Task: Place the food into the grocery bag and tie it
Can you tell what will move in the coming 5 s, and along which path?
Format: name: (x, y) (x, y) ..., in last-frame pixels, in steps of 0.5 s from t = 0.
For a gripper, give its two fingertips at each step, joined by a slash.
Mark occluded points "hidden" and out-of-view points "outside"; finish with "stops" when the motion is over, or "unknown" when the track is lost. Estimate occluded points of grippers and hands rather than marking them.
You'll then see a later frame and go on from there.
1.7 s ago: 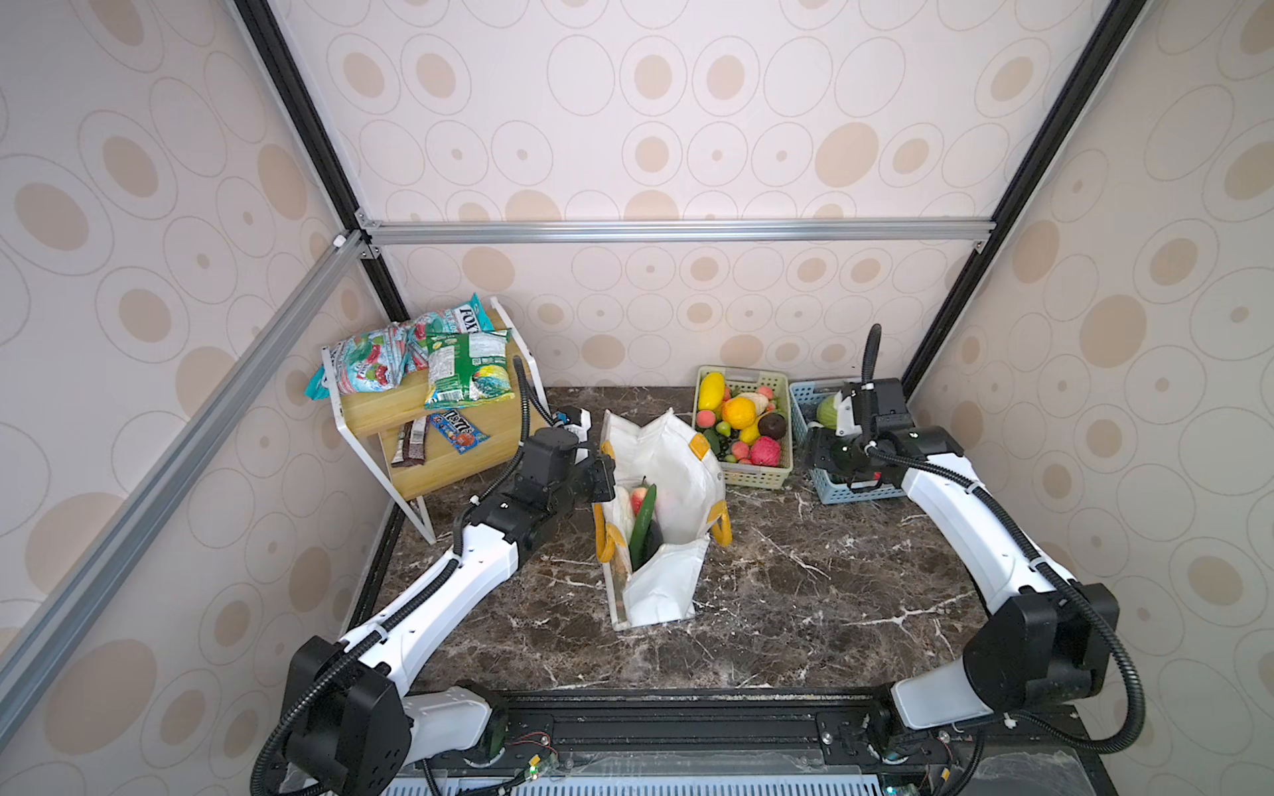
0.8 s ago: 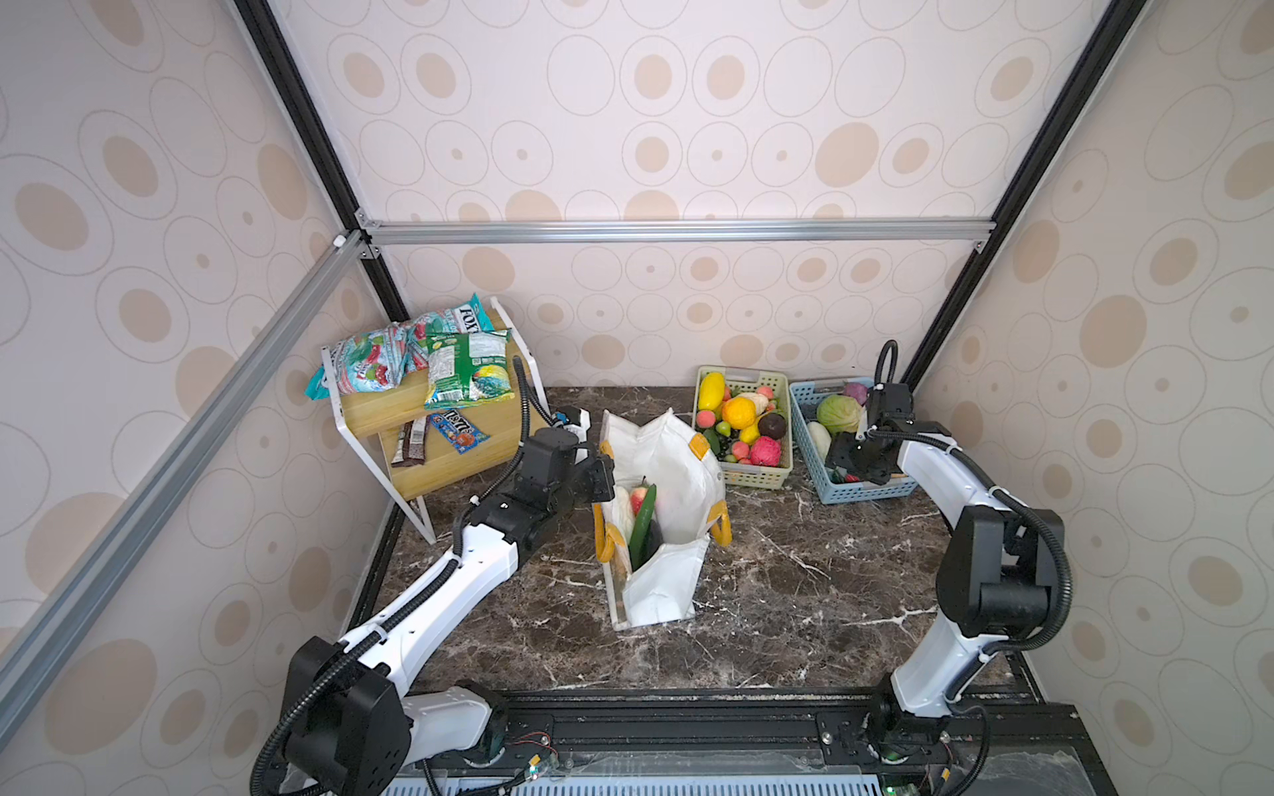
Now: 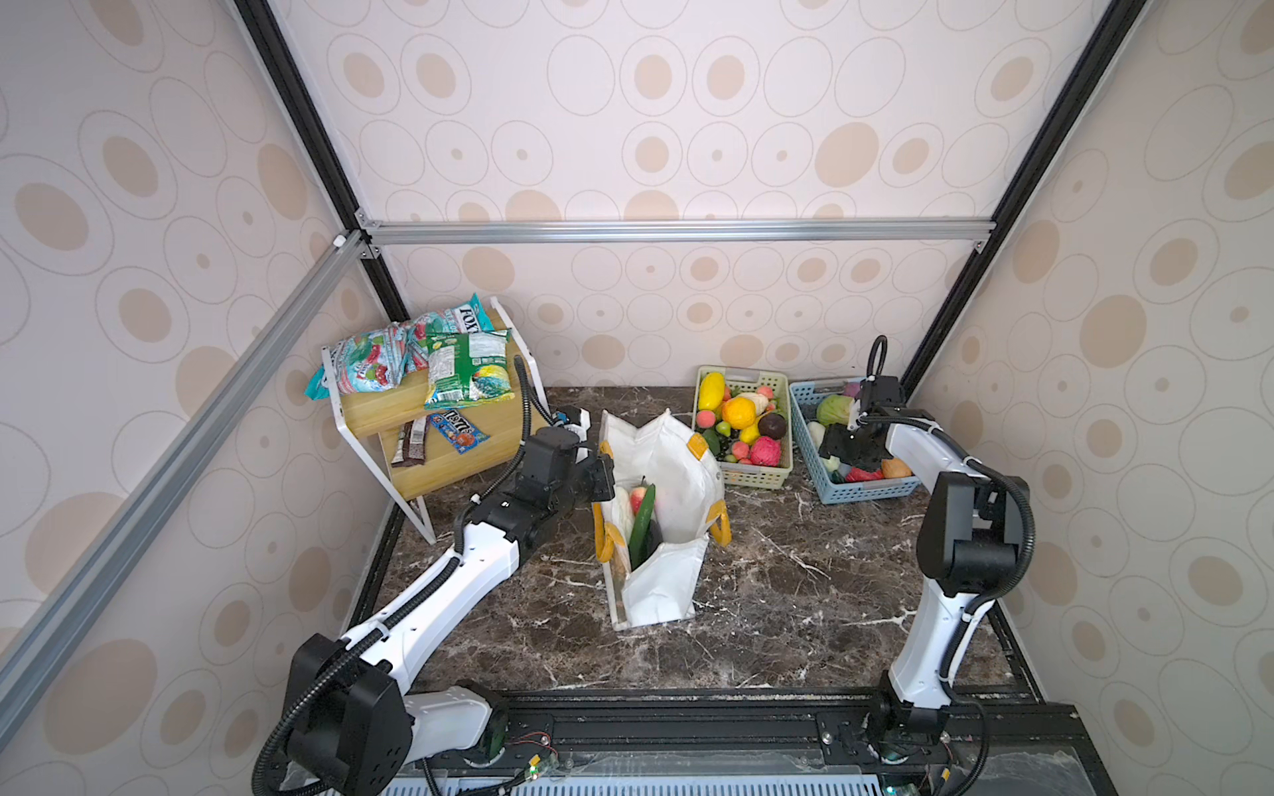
white radish with green leaves: (824, 452) (824, 452) (824, 452) (824, 452) (824, 452) (824, 451) (827, 442) (829, 430) (828, 424) (817, 418) (792, 407)
robot's right gripper: (821, 451)/(849, 460) (818, 445)/(845, 454) (815, 443)/(841, 451) (813, 447)/(833, 453) (813, 448)/(830, 453) (816, 449)/(832, 454) (821, 438)/(837, 443) (824, 425)/(840, 430) (823, 416)/(838, 421) (816, 410)/(830, 416) (786, 401)/(800, 405)

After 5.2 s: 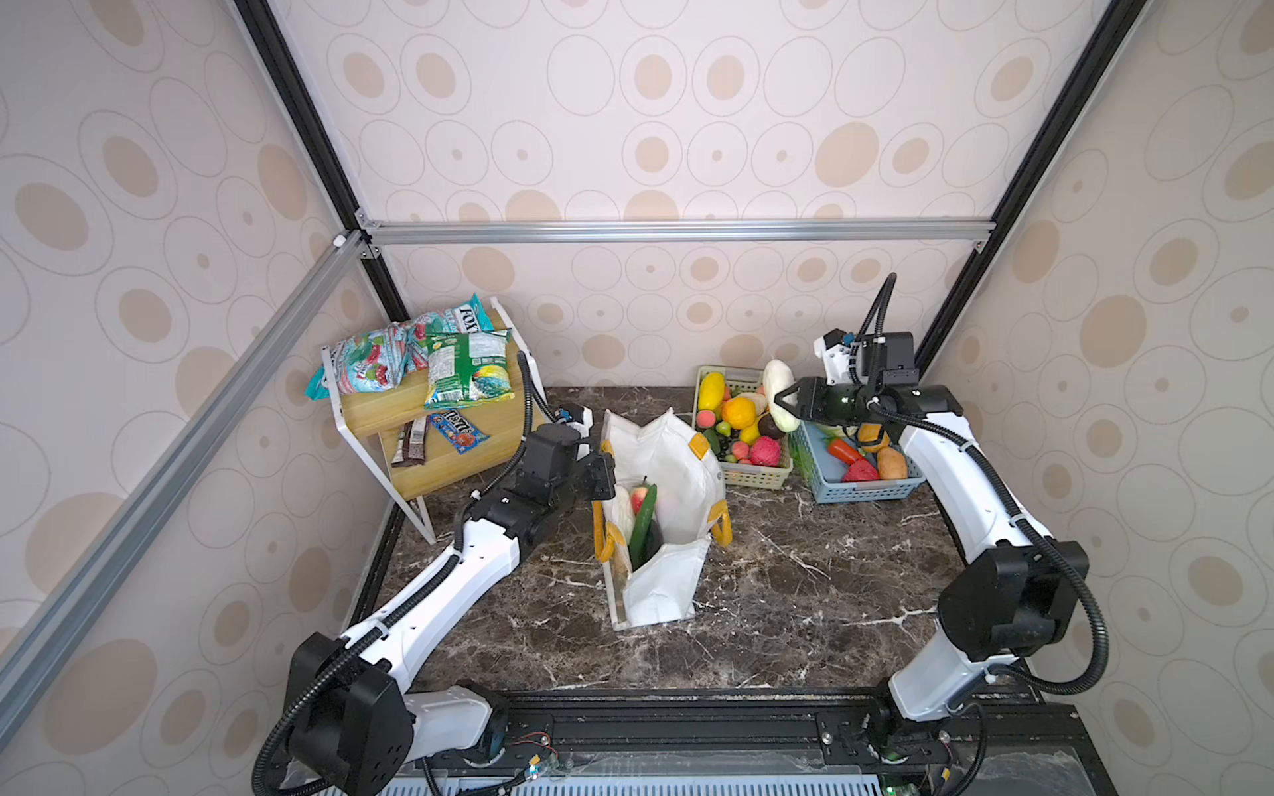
white radish with green leaves: (782, 404) (751, 410) (719, 428) (691, 446) (667, 470) (655, 477) (647, 493) (643, 510) (640, 521) stops
robot's right gripper: (778, 399)/(792, 403) (746, 406)/(760, 408) (714, 425)/(727, 424) (685, 445)/(699, 442) (661, 472)/(675, 467) (648, 478)/(662, 473) (637, 495)/(651, 490) (631, 510)/(644, 503) (626, 525)/(640, 519) (618, 529)/(638, 520) (618, 515)/(645, 504)

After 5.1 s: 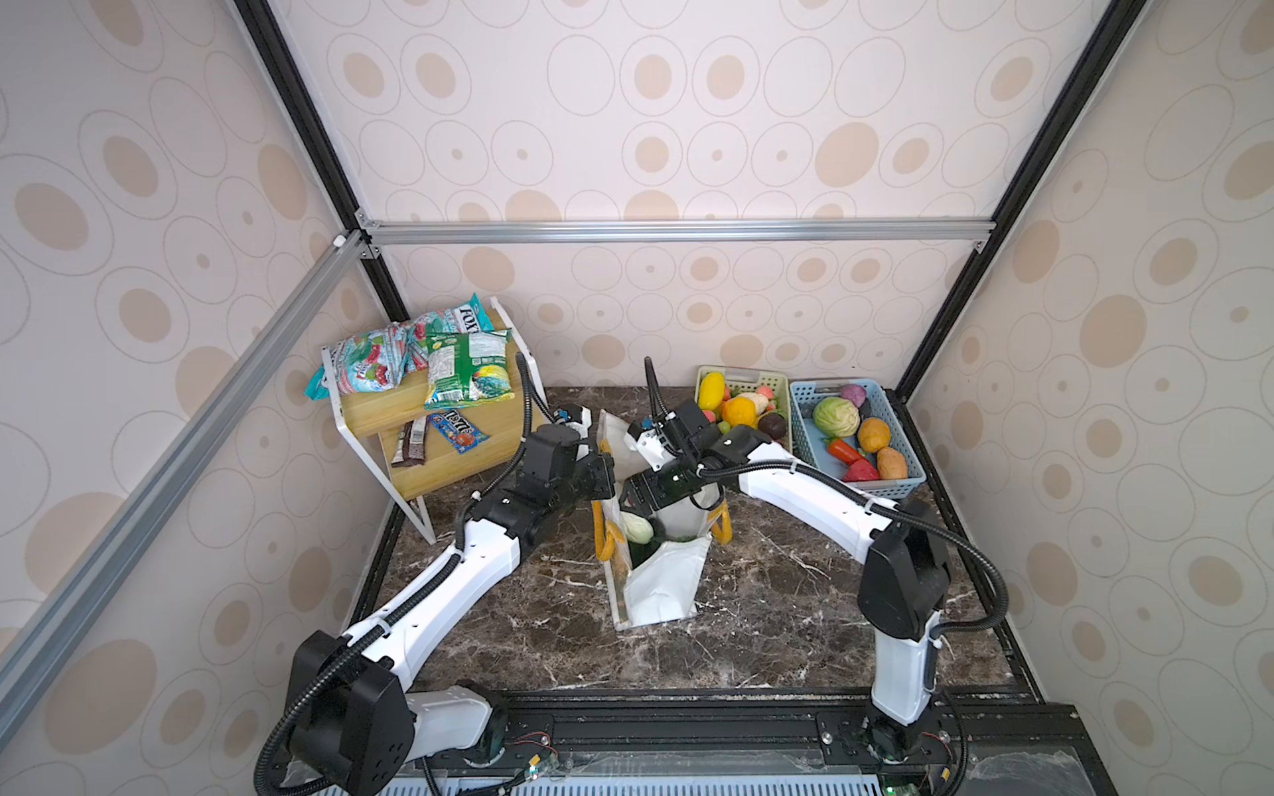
robot's right gripper: (620, 506)/(647, 494) (659, 467)/(690, 455) (723, 445)/(760, 438) (768, 445)/(807, 440) (808, 444)/(848, 443) (829, 444)/(869, 446) (834, 434)/(873, 437) (830, 424)/(870, 430) (834, 413)/(871, 422) (838, 402)/(870, 415) (819, 421)/(845, 435)

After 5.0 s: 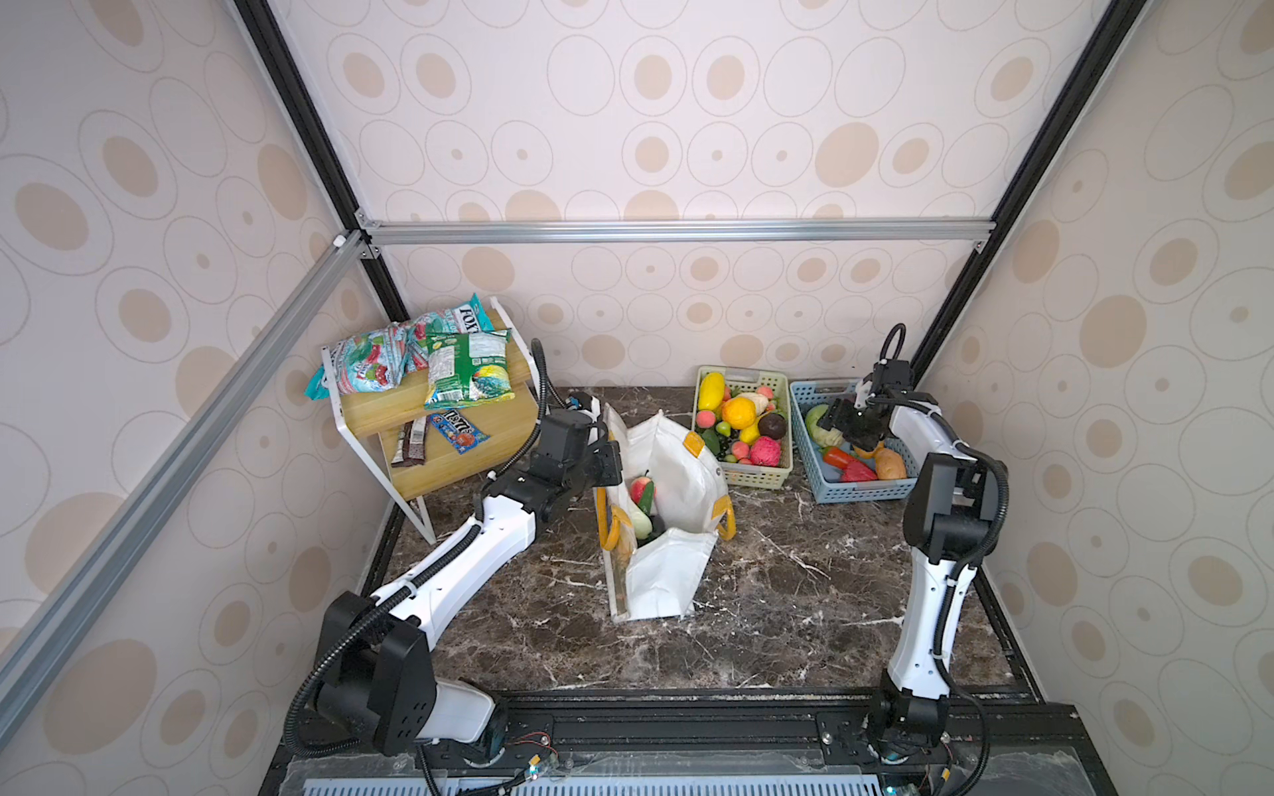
blue plastic basket: (854, 440) (855, 444) (858, 459) (862, 474) (868, 488) stops
green cabbage: (826, 424) (823, 428) (826, 441) (830, 455) (836, 468) stops
robot's right gripper: (819, 423)/(845, 437) (827, 442)/(854, 460) (827, 463)/(854, 480) (810, 499)/(837, 518) (852, 449)/(880, 463) (884, 457)/(902, 463) (886, 461)/(906, 467) (880, 470)/(900, 478) (857, 464)/(875, 475) (871, 472)/(890, 481) (864, 473)/(887, 485)

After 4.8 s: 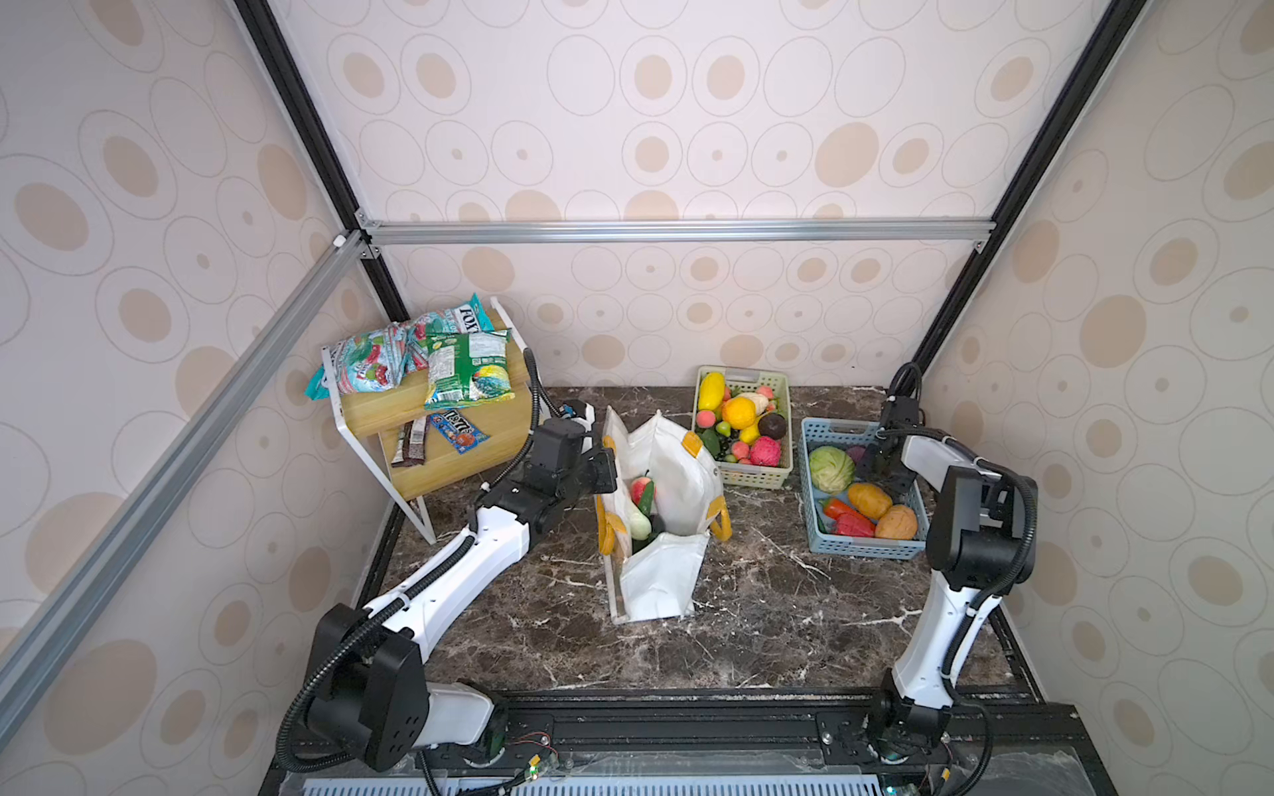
dark purple eggplant: (878, 460) (875, 458) (873, 457) (878, 448) (876, 435) (846, 427) (797, 418) (747, 425) (709, 438) (685, 466) (677, 481)
robot's right gripper: (868, 476)/(888, 487) (858, 471)/(879, 482) (861, 476)/(872, 482) (872, 459)/(882, 464) (872, 442)/(883, 448) (837, 432)/(849, 437) (790, 426)/(802, 430) (742, 436)/(754, 438) (701, 446)/(713, 447) (678, 476)/(690, 477) (669, 492)/(682, 492)

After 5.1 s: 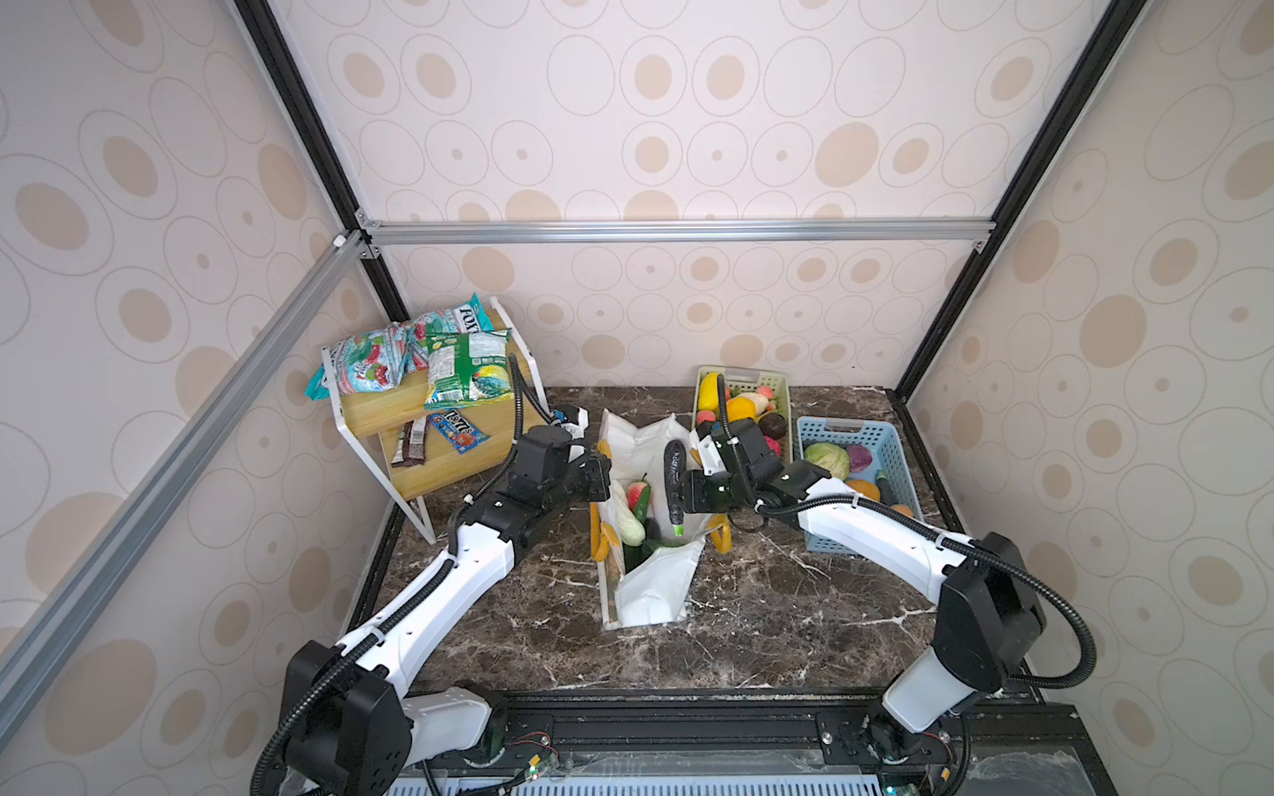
dark purple eggplant: (675, 486) (663, 511) stops
robot's right gripper: (669, 494)/(682, 495) (666, 502)/(680, 502) (667, 513)/(684, 512) (665, 506)/(693, 504) (703, 472)/(736, 468) (707, 484)/(730, 480) (699, 479)/(699, 479) (686, 469)/(692, 469) (705, 444)/(732, 444) (740, 429)/(773, 433) (723, 428)/(741, 432)

